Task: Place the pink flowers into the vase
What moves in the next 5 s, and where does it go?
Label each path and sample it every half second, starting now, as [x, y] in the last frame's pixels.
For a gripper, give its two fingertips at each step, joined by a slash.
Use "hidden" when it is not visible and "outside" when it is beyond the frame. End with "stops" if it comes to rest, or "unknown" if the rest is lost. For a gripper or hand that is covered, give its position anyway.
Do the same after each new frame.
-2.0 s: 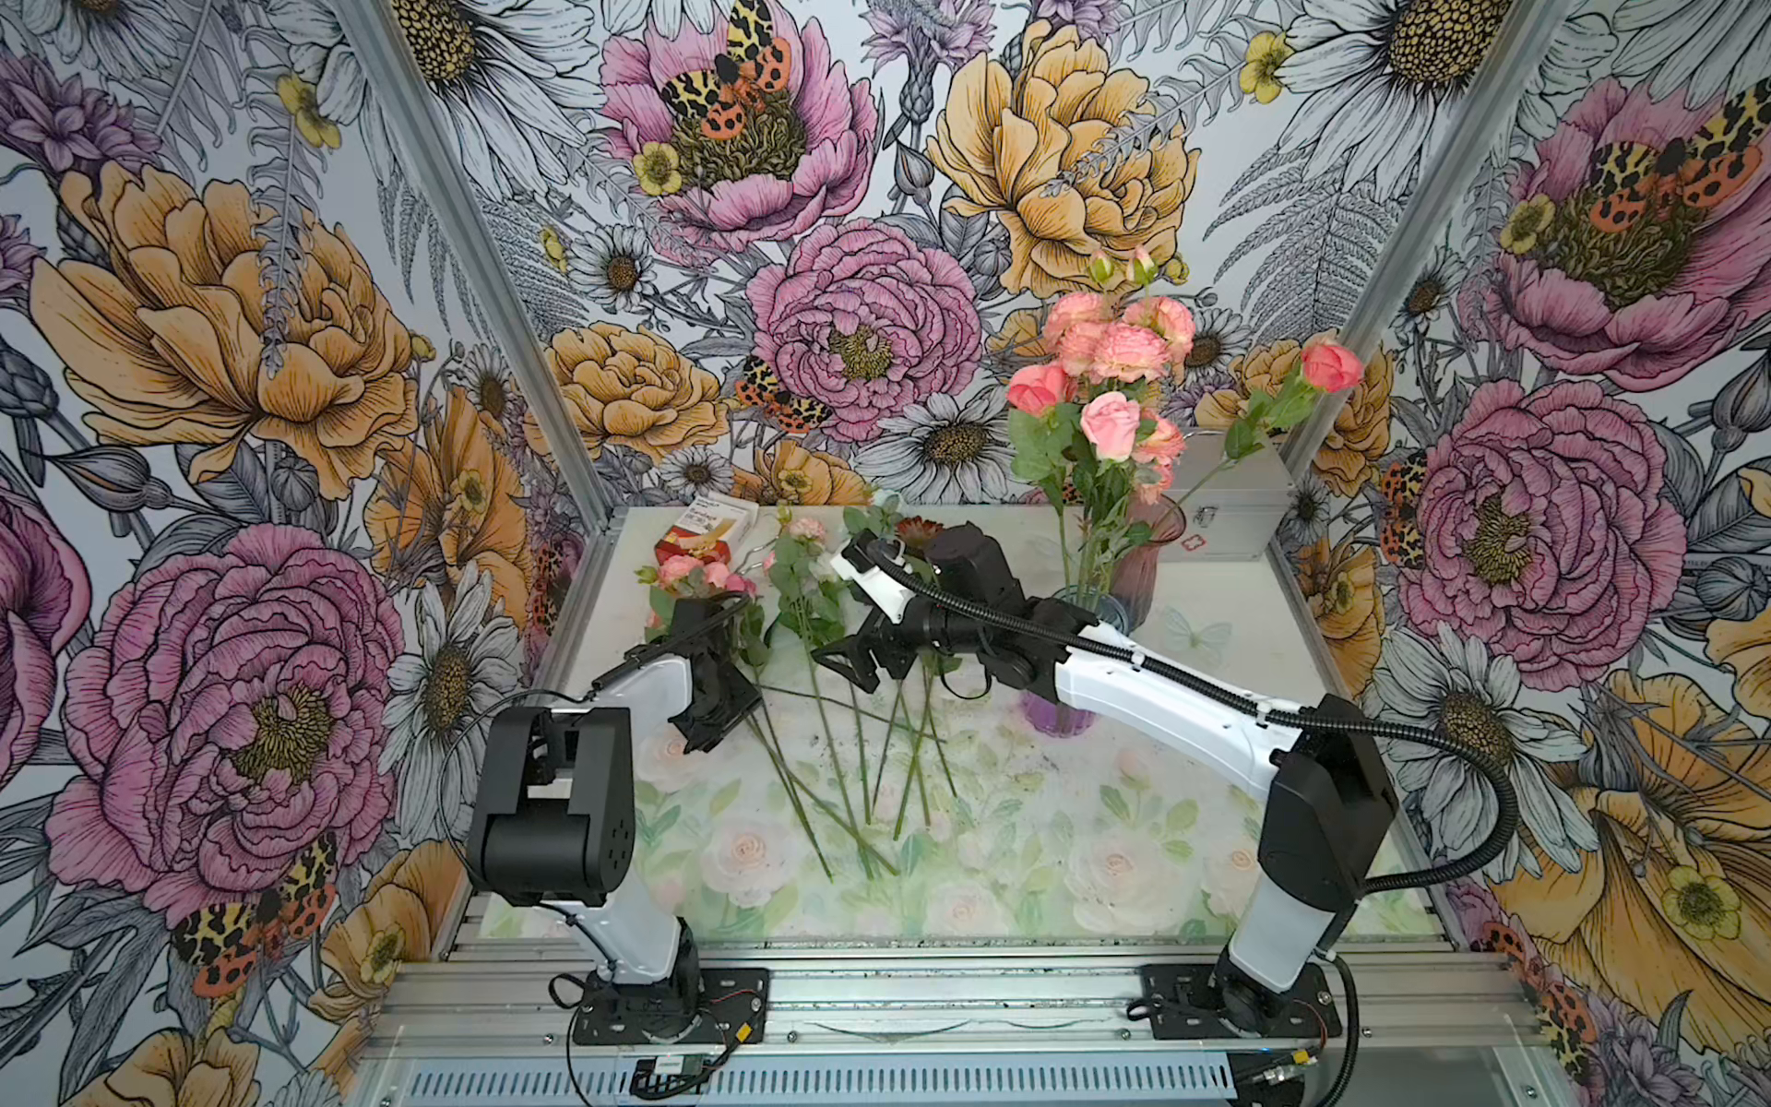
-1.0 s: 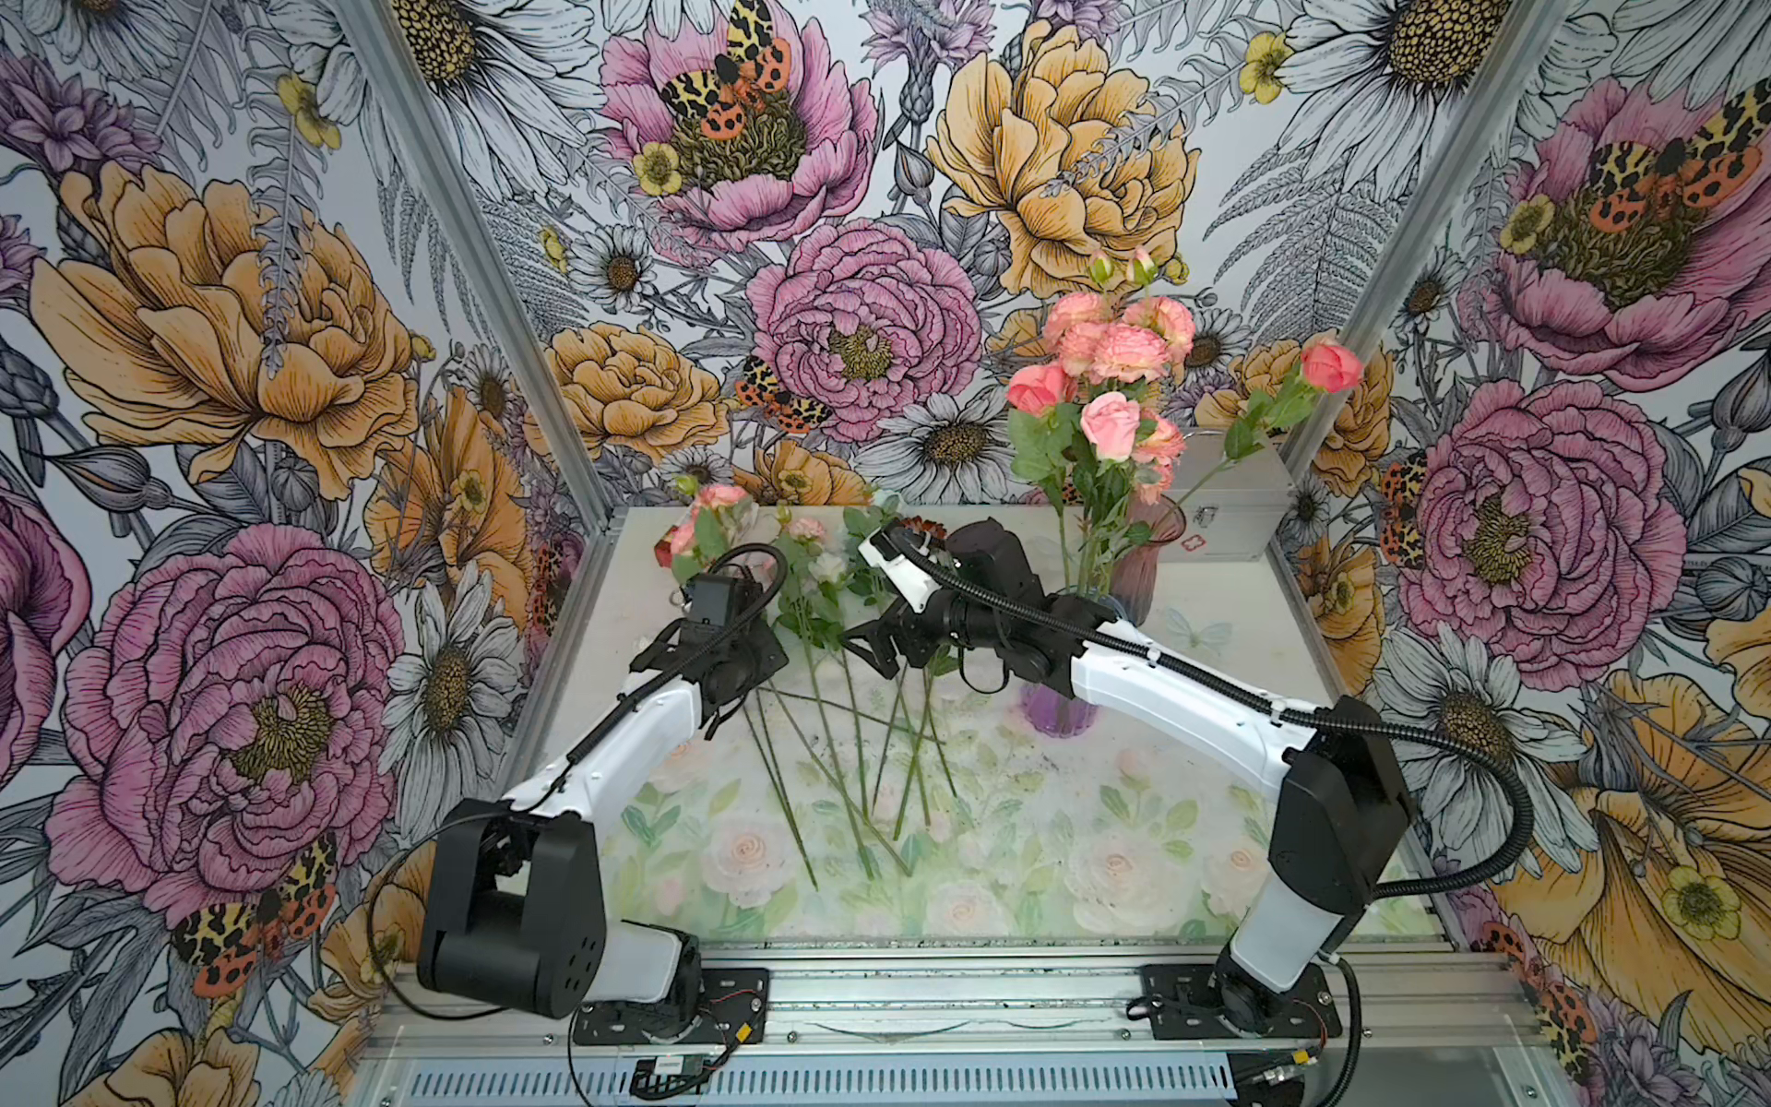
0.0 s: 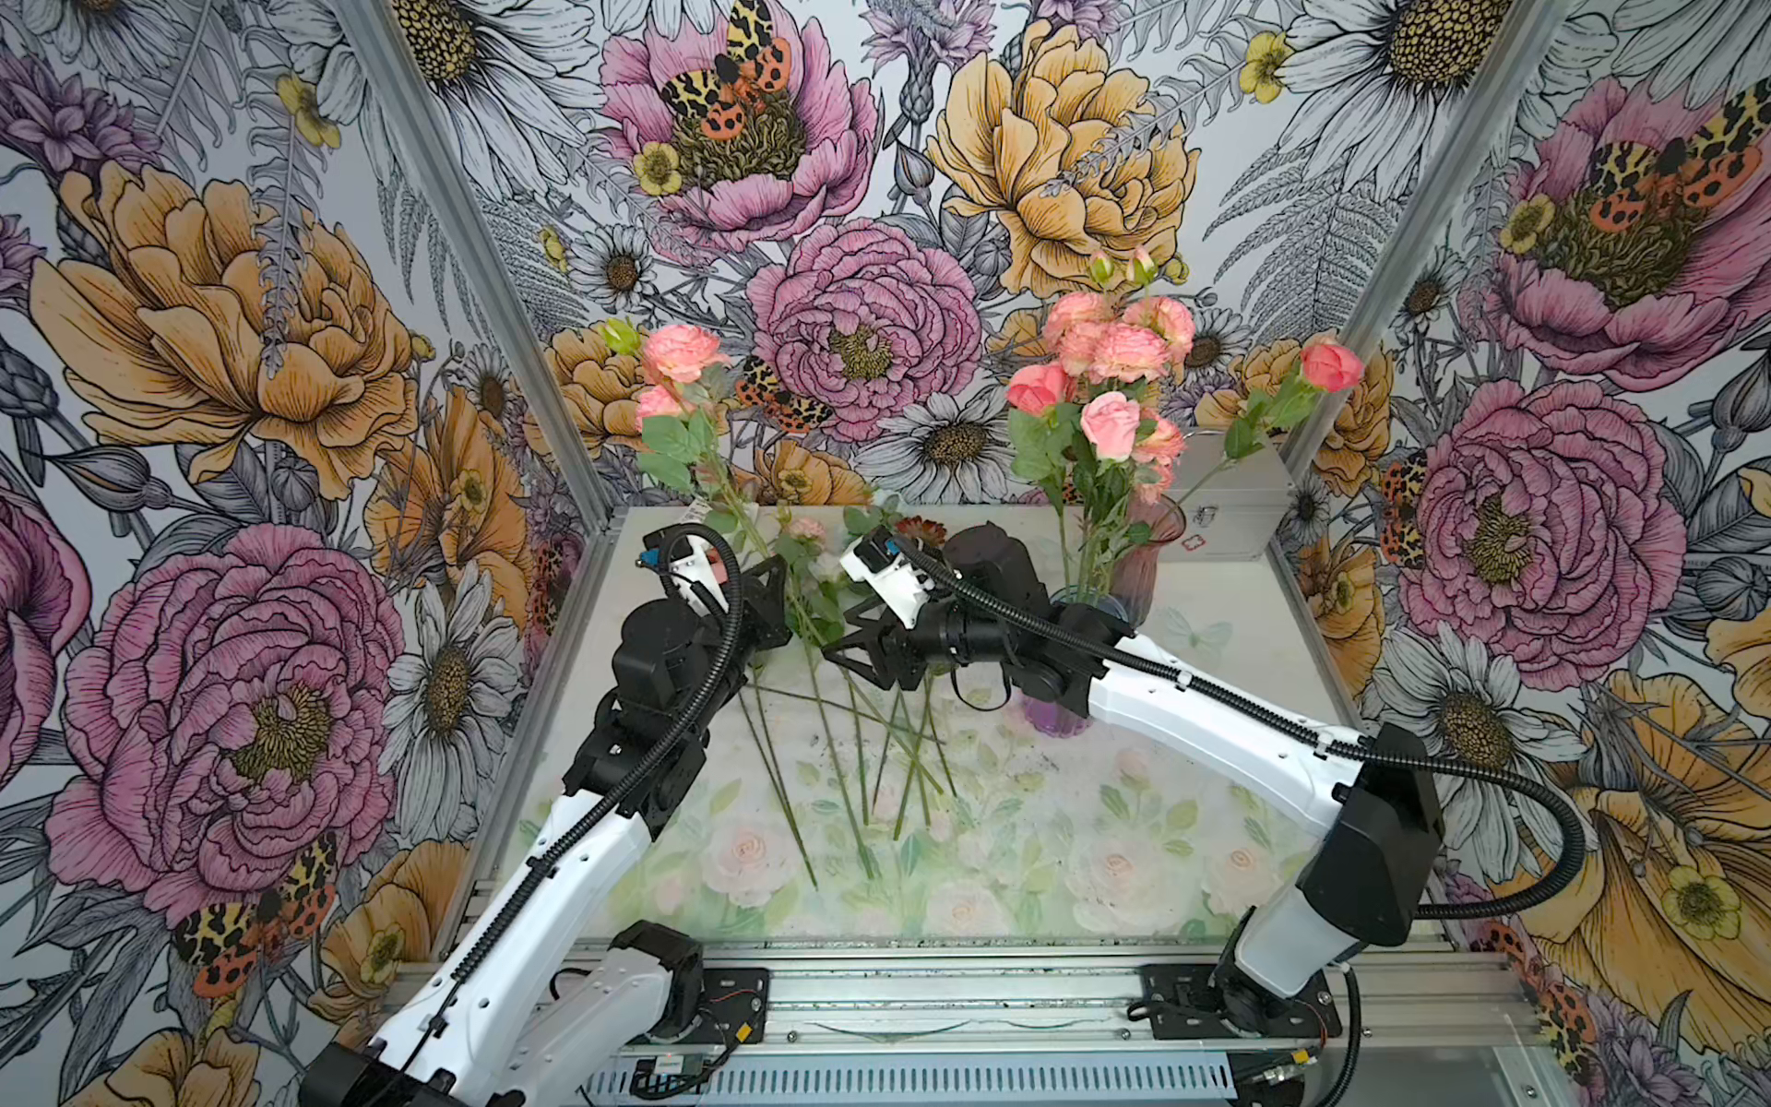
peach-pink multi-bloom flower stem: [756, 542] [772, 538] [789, 520] [907, 407] [1197, 262] [1330, 254] [1322, 246] [1302, 244] [1221, 313] [1216, 377] [1264, 420]
robot's left gripper: [779, 561]/[782, 561] [796, 561]/[798, 561] [769, 573]/[824, 555] [733, 591]/[790, 573] [739, 605]/[796, 583] [736, 604]/[793, 583] [745, 619]/[801, 595] [756, 624]/[811, 600] [763, 623]/[817, 600] stops
robot's right gripper: [825, 651]/[846, 619] [808, 629]/[819, 615] [826, 606]/[828, 604] [911, 500]/[913, 498] [1157, 392]/[1161, 390] [1281, 357]/[1285, 357] [1257, 337]/[1260, 337] [1248, 302]/[1252, 302] [1174, 401]/[1177, 402] [1166, 450]/[1170, 450] [1153, 447]/[1202, 451]

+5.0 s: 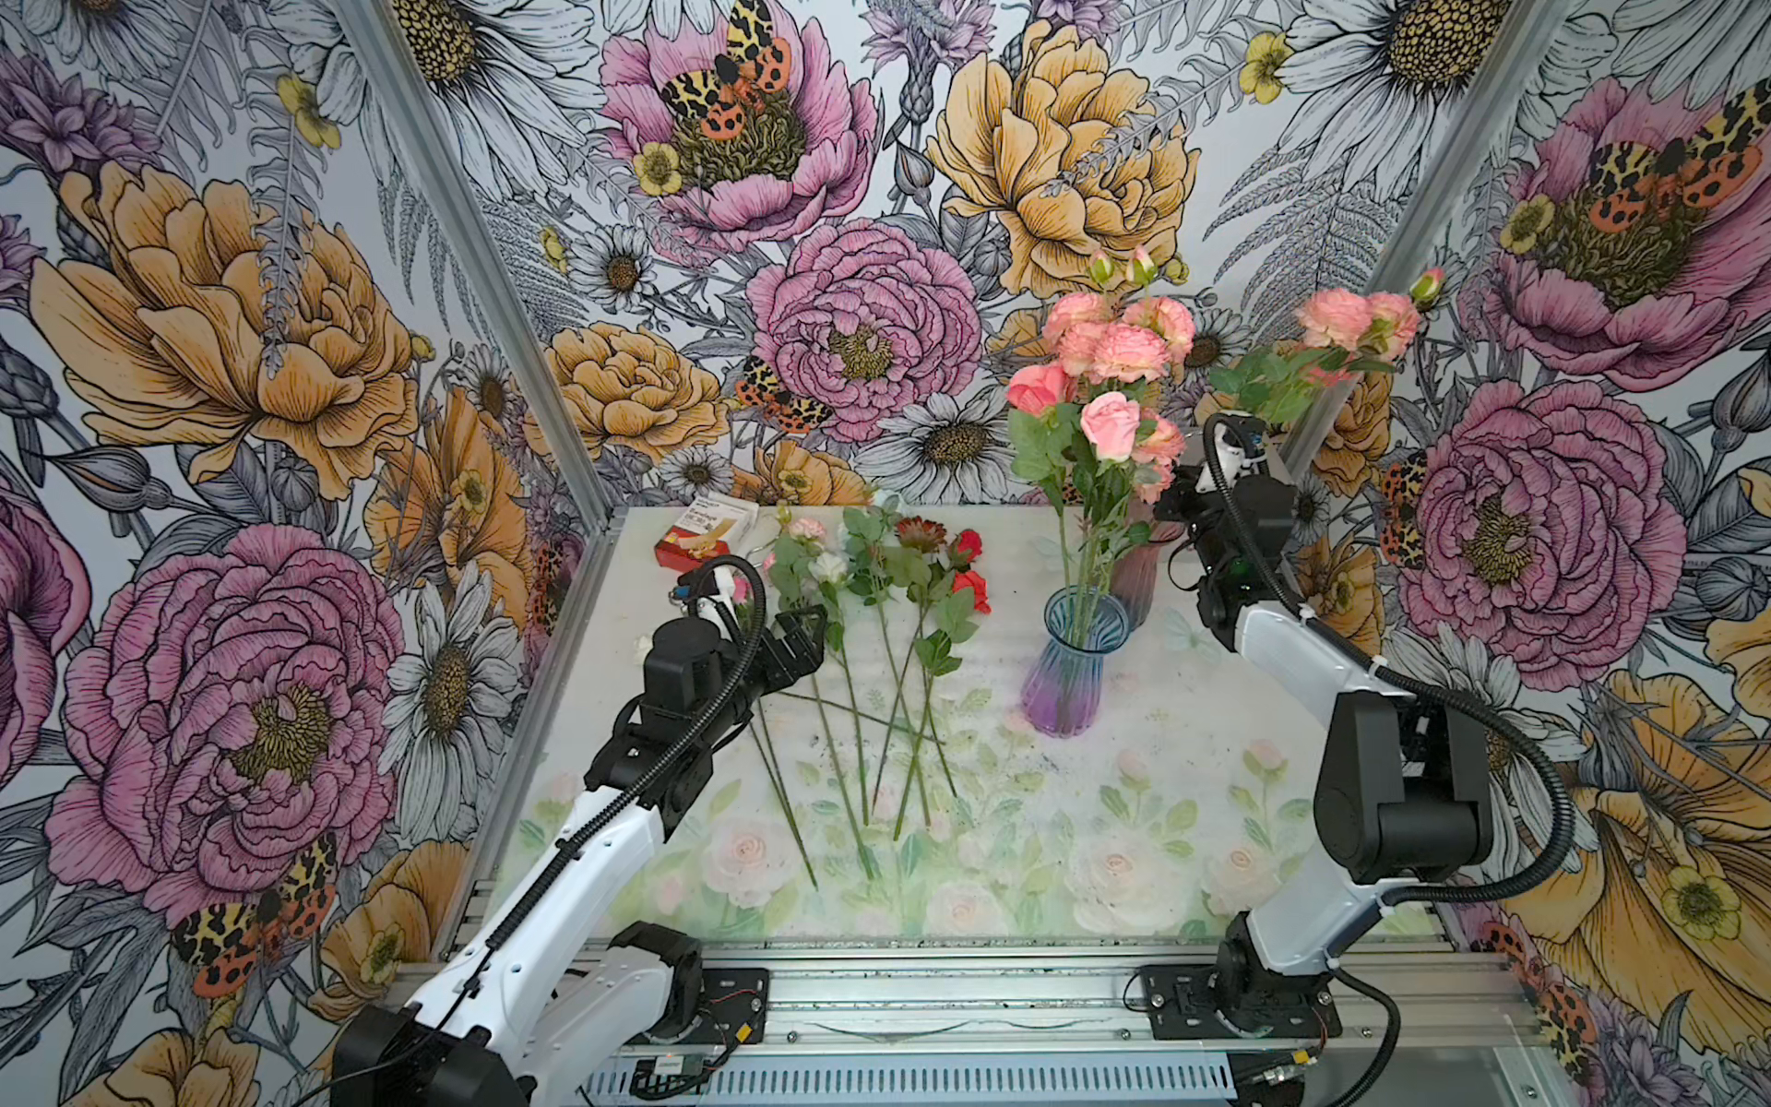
light pink rose: [753, 714] [753, 714] [753, 714] [753, 714] [753, 714] [753, 714] [753, 714] [753, 714] [753, 714] [722, 592] [720, 556]
robot's left gripper: [769, 634]/[824, 611] [760, 639]/[817, 615] [746, 645]/[804, 614] [721, 684]/[778, 642] [712, 719]/[771, 678] [717, 751]/[752, 722] [725, 733]/[752, 711] [736, 718]/[754, 706] [748, 716]/[751, 715] [730, 627]/[733, 626] [730, 595]/[733, 594]
robot's right gripper: [1153, 445]/[1205, 450] [1167, 437]/[1238, 443] [1195, 464]/[1275, 476] [1182, 422]/[1271, 418] [888, 541]/[948, 476] [812, 647]/[856, 581] [841, 659]/[887, 600] [862, 638]/[913, 579] [875, 630]/[928, 571] [872, 614]/[927, 558] [858, 623]/[896, 582]

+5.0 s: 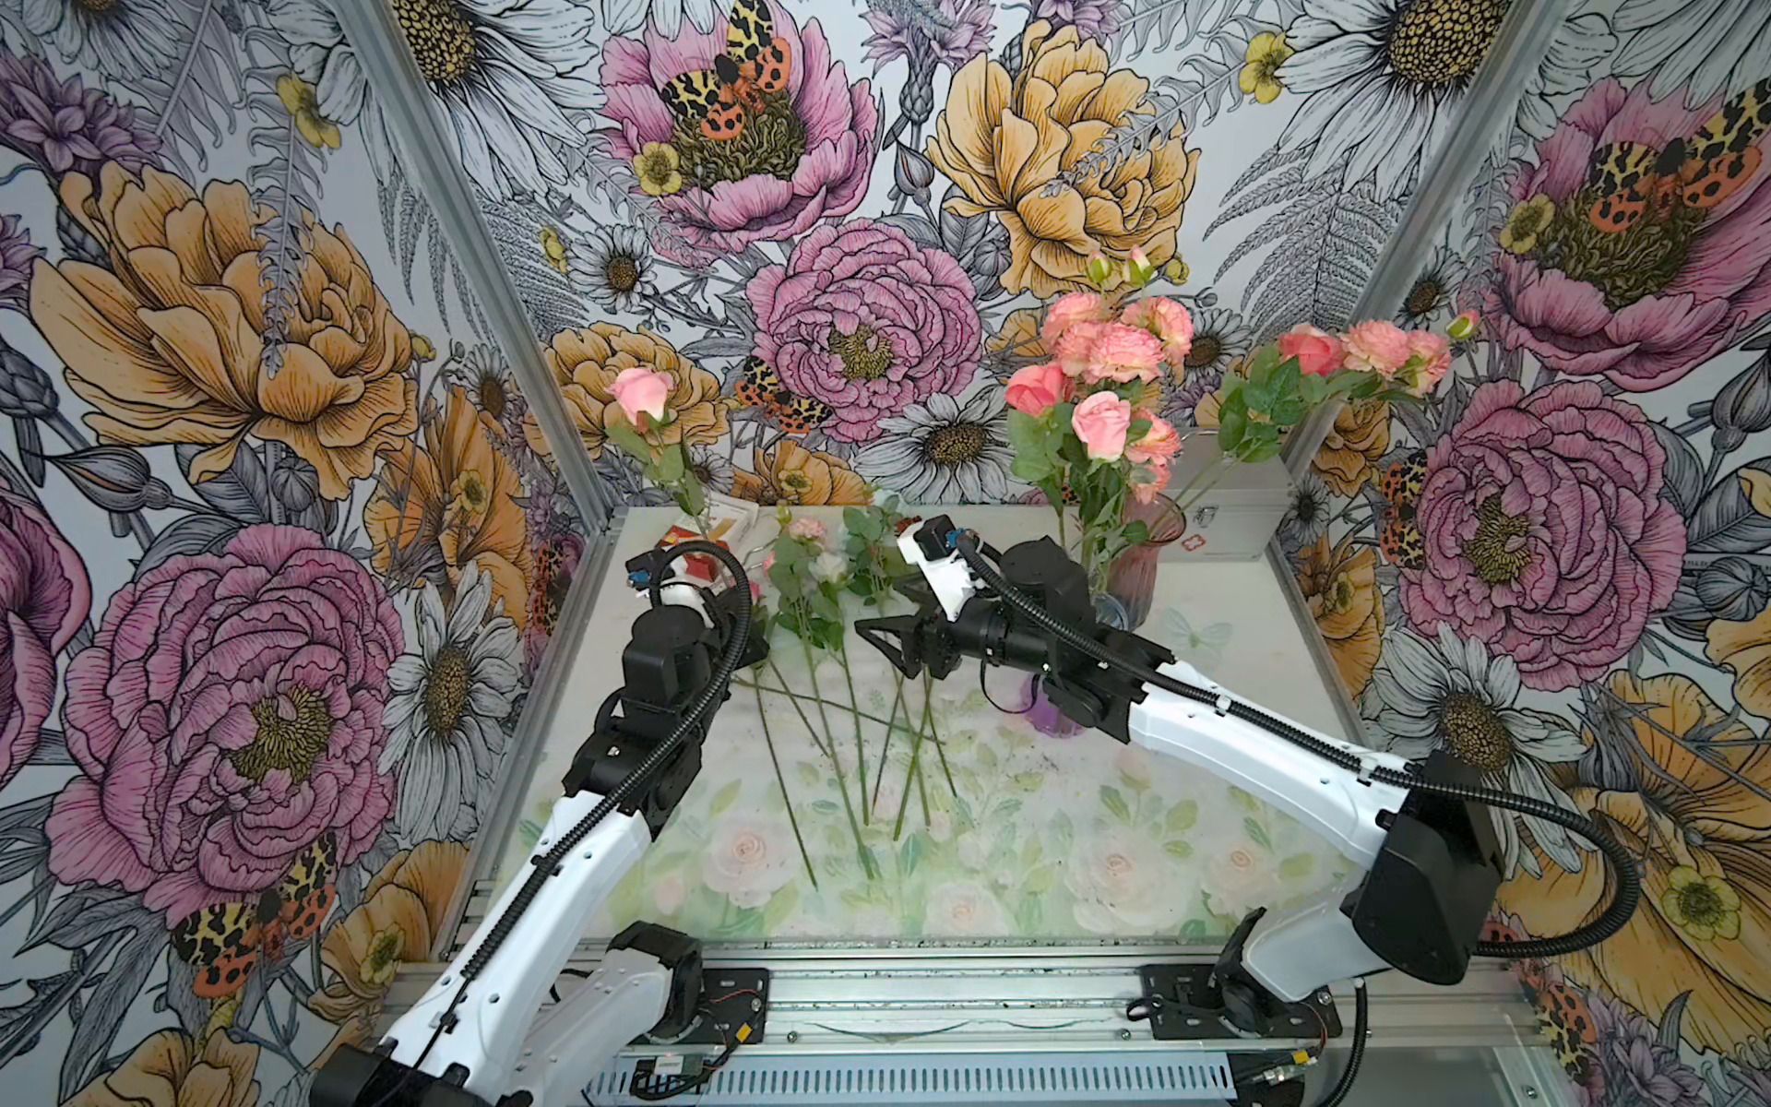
light pink rose: [719, 553] [756, 529] [770, 520] [777, 520] [785, 520] [802, 507] [898, 430] [1217, 246] [1363, 265] [1277, 285] [1226, 346]
robot's left gripper: [735, 593]/[737, 591] [781, 563]/[784, 563] [804, 559]/[806, 558] [807, 561]/[810, 560] [812, 564]/[814, 563] [794, 574]/[830, 560] [740, 600]/[794, 572] [743, 615]/[798, 584] [742, 626]/[794, 594] [771, 644]/[825, 615] [795, 651]/[848, 624]
robot's right gripper: [856, 627]/[891, 587] [830, 626]/[850, 600] [813, 631]/[827, 612] [815, 623]/[828, 606] [821, 614]/[825, 608] [841, 593]/[843, 591] [905, 539]/[907, 537] [1188, 408]/[1192, 406] [1290, 362]/[1293, 362] [1213, 377]/[1216, 377] [1169, 397]/[1172, 397]

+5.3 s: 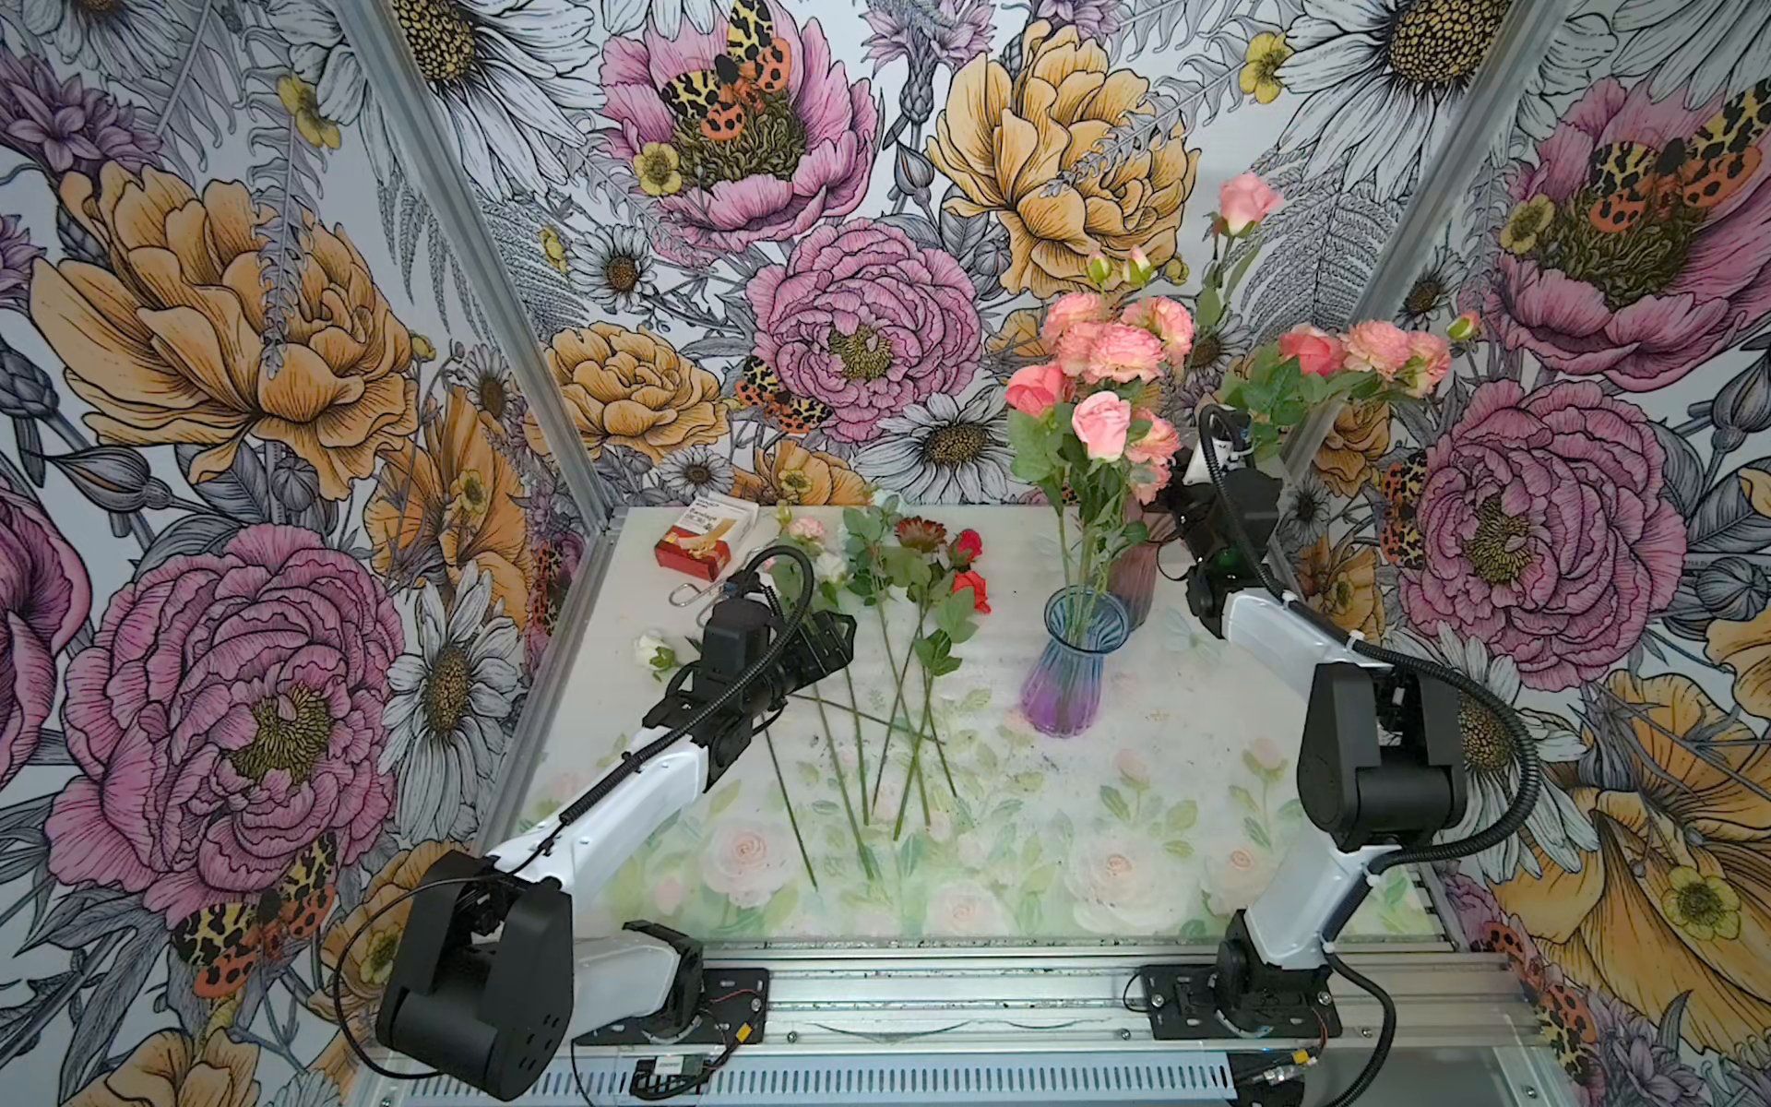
light pink rose: [1198, 379] [1198, 428] [1193, 454] stops
hot pink rose: [766, 722] [766, 722] [766, 722] [766, 722] [766, 722] [766, 722] [766, 722] [766, 722] [766, 722] [764, 711] [728, 634]
robot's left gripper: [800, 649]/[853, 622] [818, 633]/[874, 612] [828, 631]/[885, 615] [811, 631]/[872, 616] [728, 652]/[785, 614] [703, 706]/[754, 658] [714, 738]/[763, 693] [737, 719]/[777, 699] [757, 705]/[763, 703] [754, 689]/[757, 688] [724, 637]/[728, 636]
robot's right gripper: [1161, 438]/[1163, 439] [1156, 477]/[1162, 478] [1150, 480]/[1173, 482] [1175, 457]/[1240, 466] [1199, 386]/[1294, 387] [876, 534]/[946, 464] [832, 589]/[888, 535] [845, 593]/[898, 547] [848, 599]/[901, 553] [854, 600]/[906, 555] [872, 610]/[925, 566]

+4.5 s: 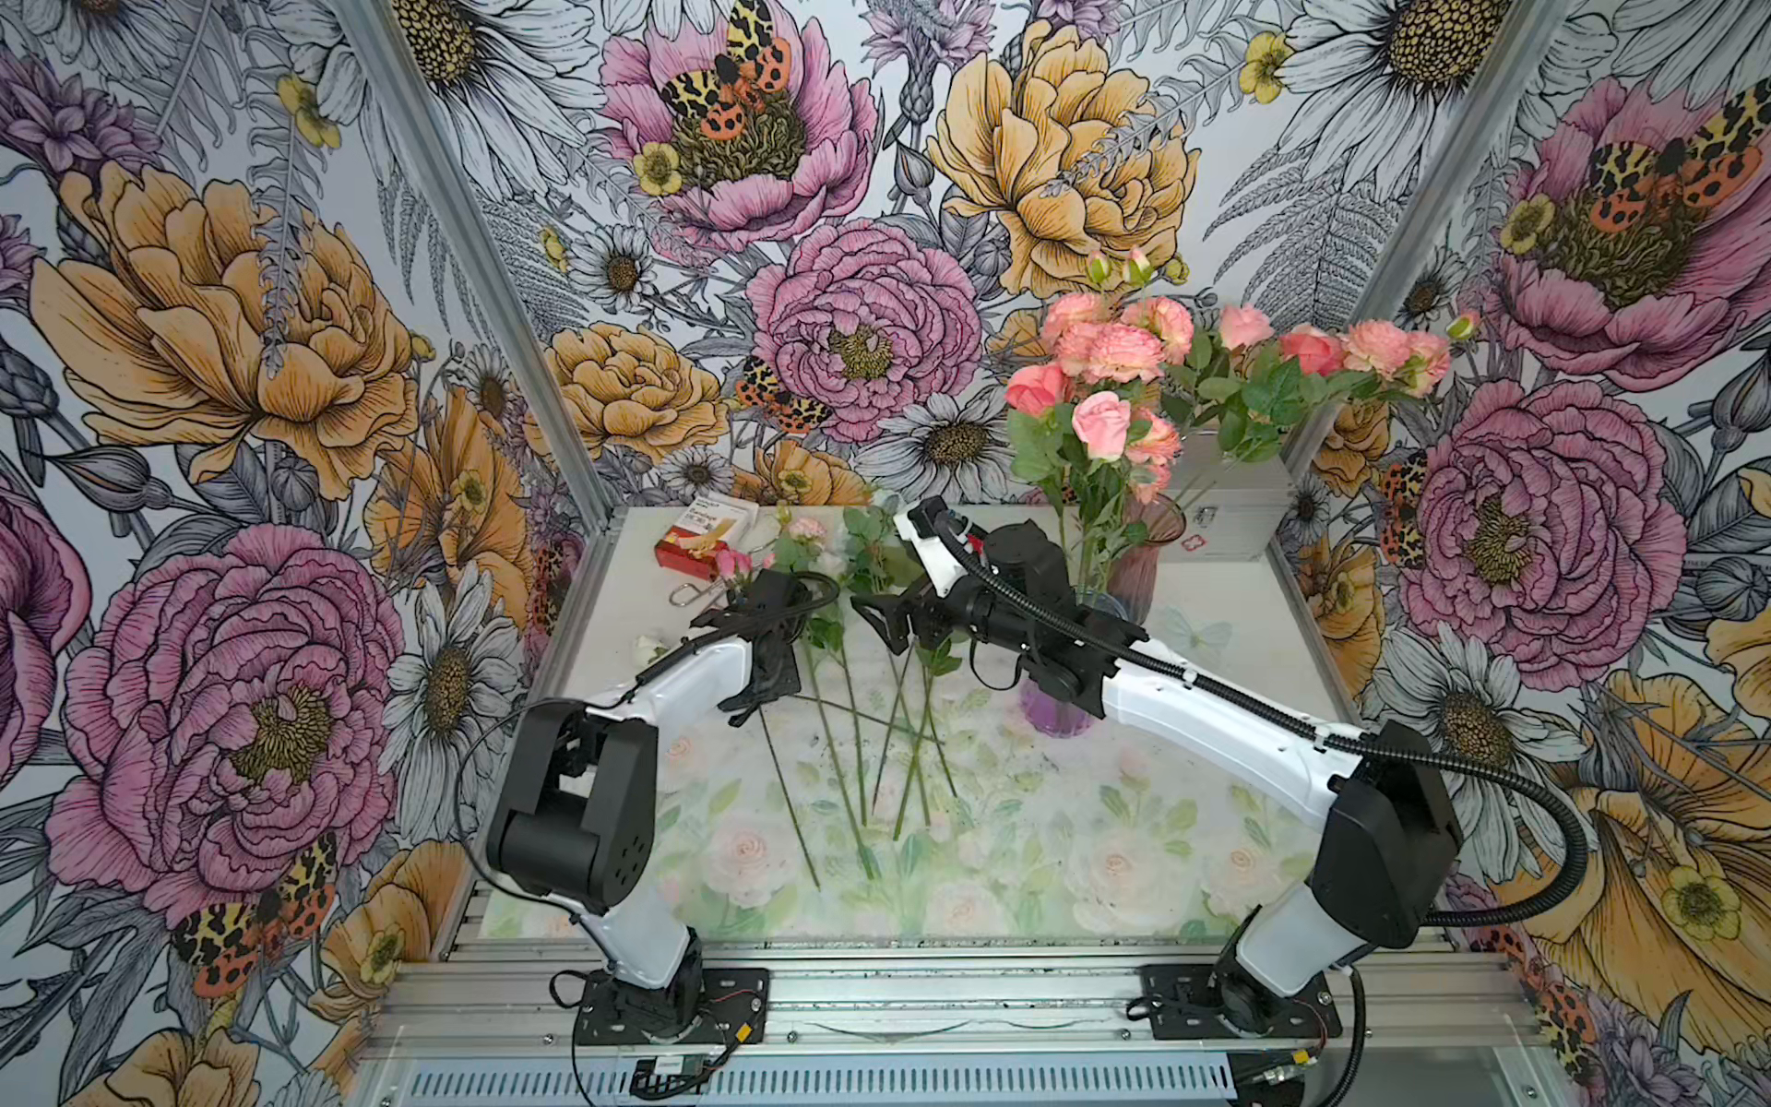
hot pink rose: [764, 711] [728, 634] [752, 598] [773, 569] [780, 566] [787, 562] [791, 560] [794, 558] [797, 556] [837, 540] [919, 449]
robot's left gripper: [754, 689]/[757, 688] [724, 637]/[728, 636] [766, 610]/[769, 609] [776, 576]/[779, 575] [789, 568]/[792, 567] [798, 567]/[801, 566] [799, 565]/[802, 564] [800, 565]/[802, 564] [797, 567]/[808, 564] [763, 566]/[783, 560] [708, 579]/[766, 554]
robot's right gripper: [854, 600]/[906, 555] [872, 610]/[926, 566] [851, 547]/[891, 516] [849, 591]/[870, 571] [819, 616]/[831, 601] [806, 609]/[813, 600] [807, 602]/[809, 600] [805, 603]/[806, 601] [803, 604]/[805, 603] [830, 598]/[831, 597] [895, 541]/[896, 539]

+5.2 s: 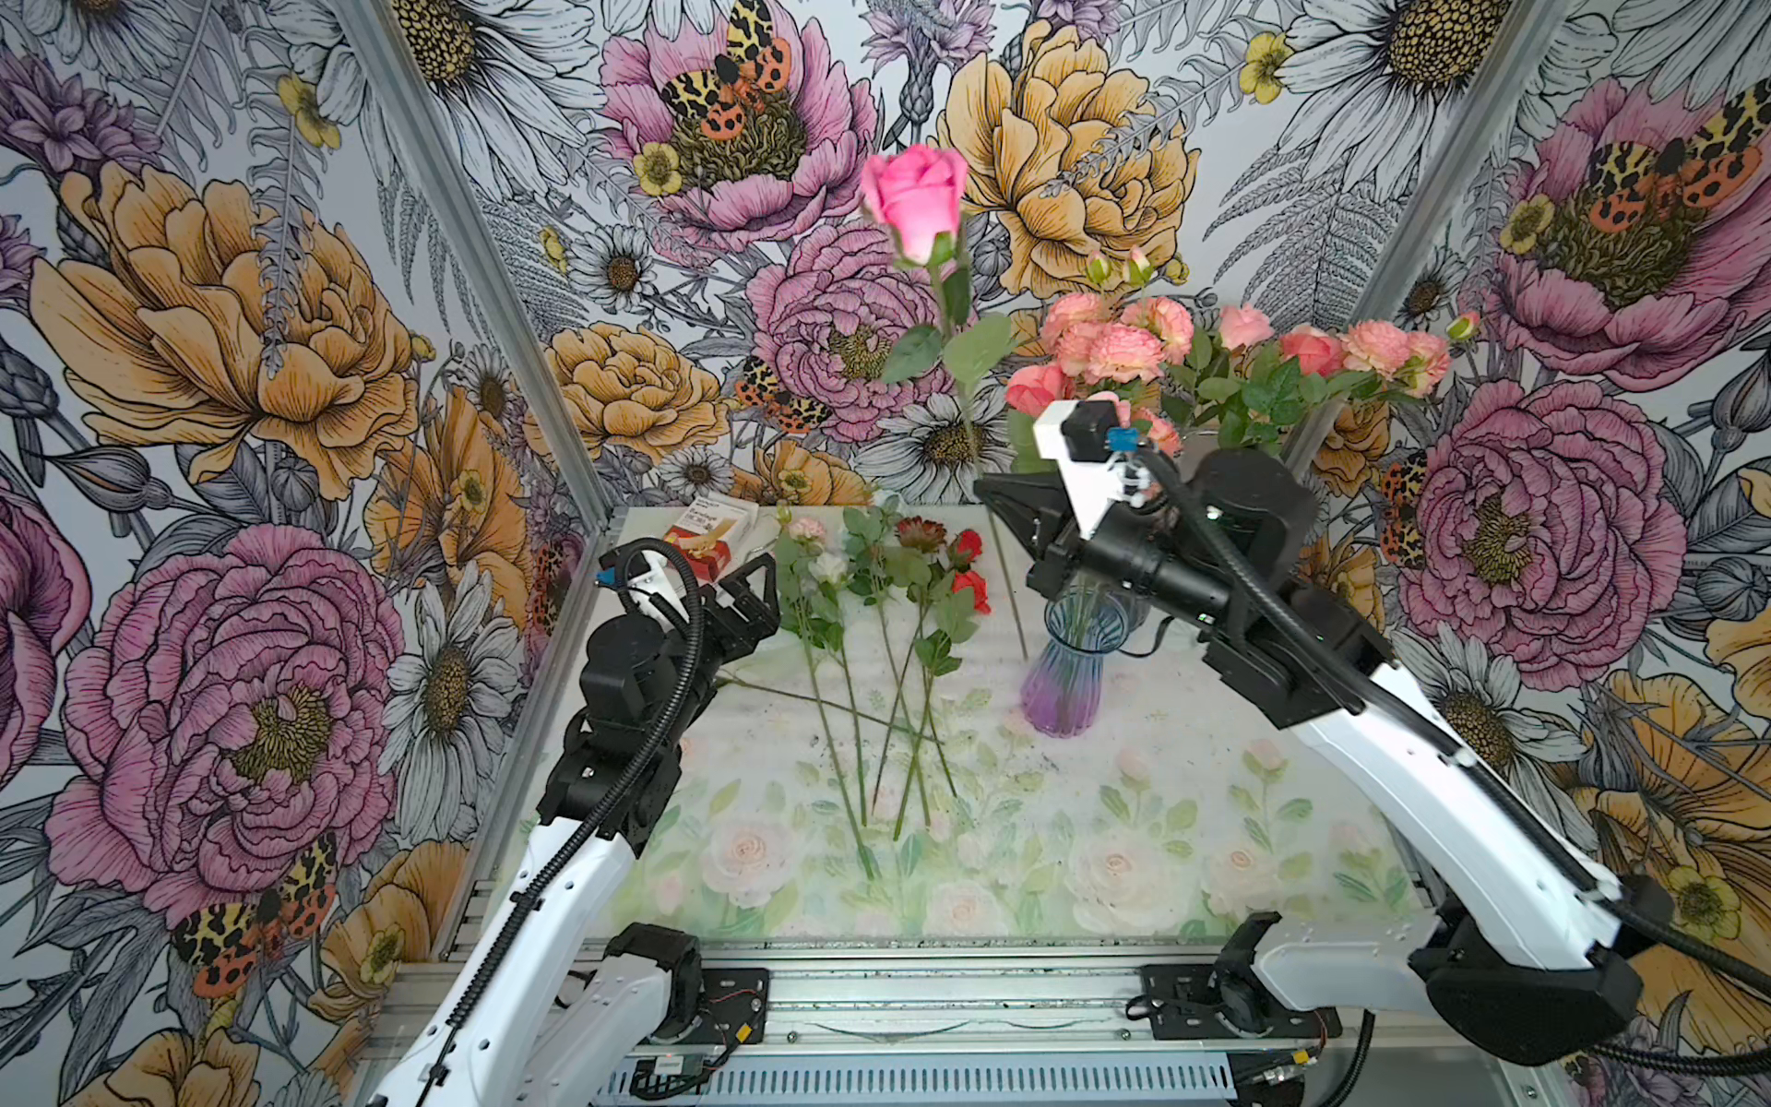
hot pink rose: [963, 393] [1328, 249] [1334, 291] [1254, 304] [1179, 404] [1167, 437] [1152, 453] stops
robot's left gripper: [713, 586]/[770, 559] [724, 599]/[779, 571] [764, 602]/[822, 587] [814, 601]/[875, 595] [816, 600]/[876, 595] [811, 596]/[873, 591] [803, 603]/[865, 596] [757, 600]/[820, 582] [736, 661]/[791, 624] [748, 704]/[799, 667] [794, 717]/[833, 697]
robot's right gripper: [973, 486]/[975, 484] [1289, 335]/[1294, 335] [1287, 352]/[1290, 352] [1228, 349]/[1230, 349] [1163, 427]/[1165, 427] [1160, 461]/[1166, 462] [1150, 466]/[1197, 468] [1197, 451]/[1278, 461] [1131, 424]/[1223, 406] [881, 513]/[948, 458] [852, 567]/[911, 519]

